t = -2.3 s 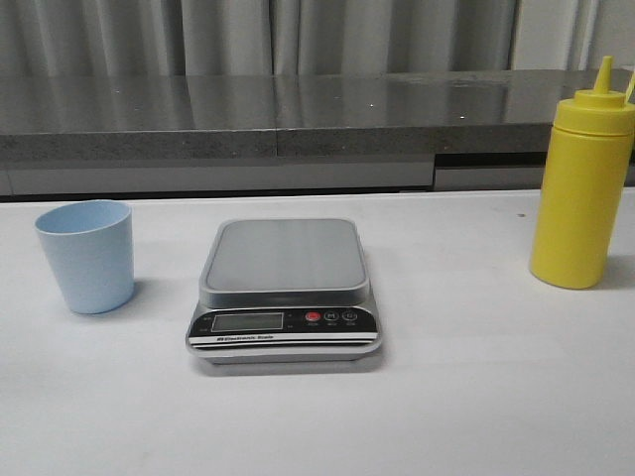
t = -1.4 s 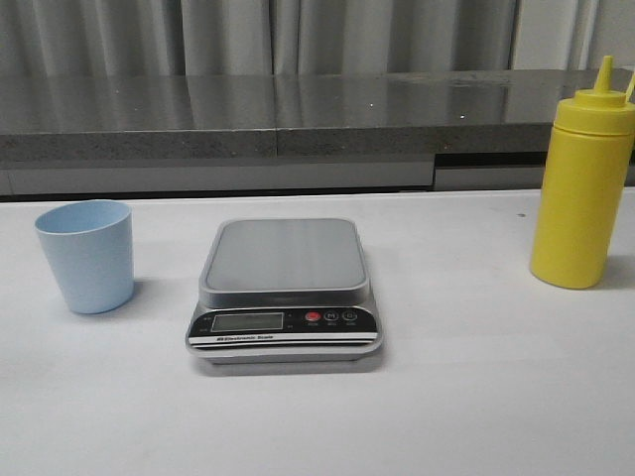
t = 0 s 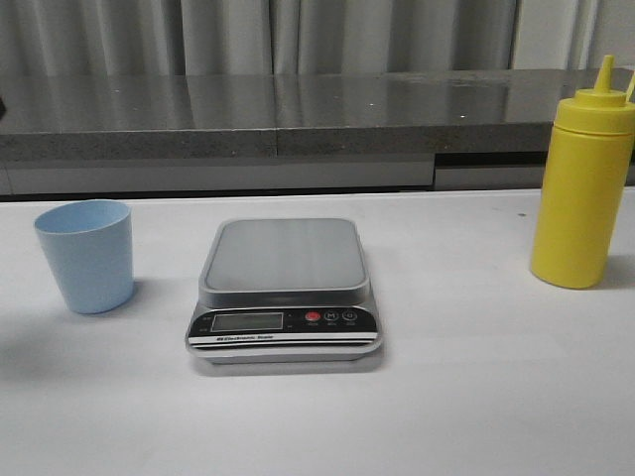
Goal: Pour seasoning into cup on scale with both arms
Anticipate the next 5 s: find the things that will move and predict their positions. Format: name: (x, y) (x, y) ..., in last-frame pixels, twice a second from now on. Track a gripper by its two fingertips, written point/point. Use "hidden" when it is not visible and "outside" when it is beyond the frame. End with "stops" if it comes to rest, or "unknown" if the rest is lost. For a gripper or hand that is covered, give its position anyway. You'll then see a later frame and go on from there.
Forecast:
light blue cup: (87, 256) (87, 256) (87, 256) (109, 180) (194, 164) (290, 193) (283, 202) (281, 210) stops
robot's left gripper: outside (26, 219)/(81, 220) (50, 272)/(79, 272) (67, 237)/(70, 237) (215, 141)/(218, 141) (269, 200)/(272, 201) (253, 201)/(274, 205) (262, 141)/(294, 142) (236, 45)/(236, 45) (28, 0)/(28, 0) outside

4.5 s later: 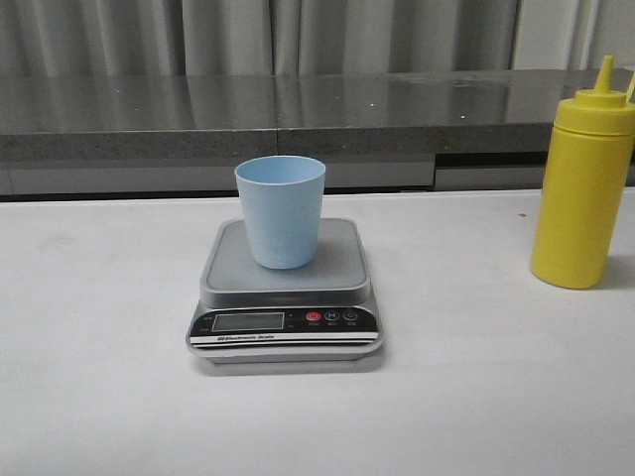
yellow squeeze bottle: (582, 183) (582, 183) (582, 183) (582, 183) (582, 183) (582, 183) (582, 183) (582, 183) (585, 181) (594, 127) (564, 93)
robot's left gripper: (28, 0)/(28, 0) outside stops
robot's right gripper: outside outside outside outside outside outside (621, 224)/outside (566, 243)/(632, 249) (582, 239)/outside (597, 189)/outside (565, 124)/(623, 101)

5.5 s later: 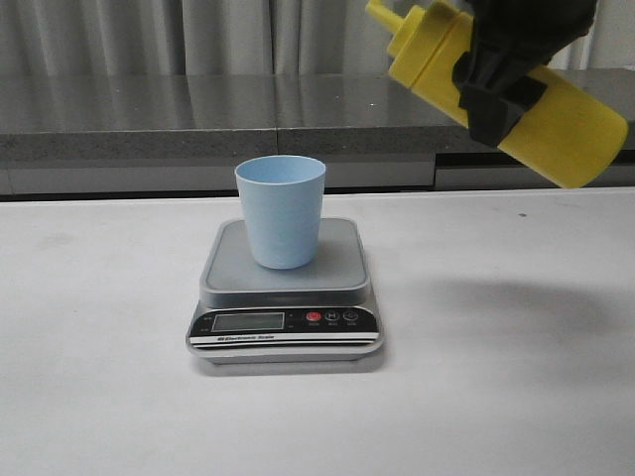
yellow squeeze bottle: (506, 95) (459, 80) (421, 66) (426, 56) (425, 55) (489, 43) (548, 60) (572, 124) (561, 168) (563, 173) (575, 181)
robot's right gripper: (523, 174)/(555, 126) (498, 157)/(502, 98) (458, 138)/(441, 79) (472, 116)/(441, 62) (462, 122)/(451, 60) (481, 76)/(533, 36) (541, 121)/(599, 112) (580, 173)/(629, 175) (561, 227)/(608, 228) (557, 231)/(614, 233) (574, 257)/outside

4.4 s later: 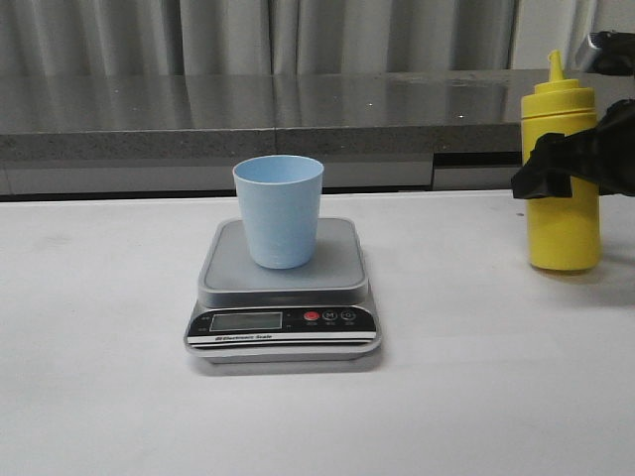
yellow squeeze bottle: (561, 172) (573, 180) stops
robot's right gripper: (555, 228)/(612, 229) (570, 255)/(630, 256) (611, 251)/outside outside outside stops

